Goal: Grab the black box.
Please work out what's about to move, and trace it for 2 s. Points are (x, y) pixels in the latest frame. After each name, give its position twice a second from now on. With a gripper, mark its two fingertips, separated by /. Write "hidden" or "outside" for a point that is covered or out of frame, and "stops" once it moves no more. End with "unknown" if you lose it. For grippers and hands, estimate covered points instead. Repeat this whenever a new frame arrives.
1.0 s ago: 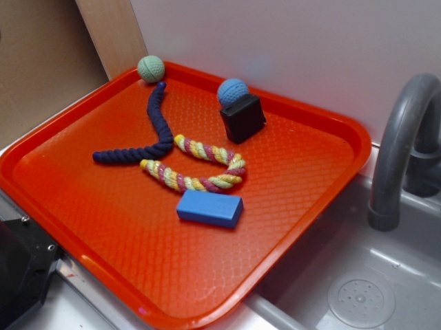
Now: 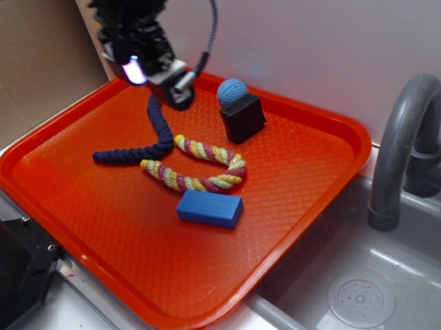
black box: (243, 118) (243, 118) (243, 118) (241, 118) (144, 36)
robot's right gripper: (144, 80)/(177, 96) (196, 104)/(231, 120) (228, 114)/(264, 129) (243, 120)/(265, 130) (139, 42)/(161, 50)

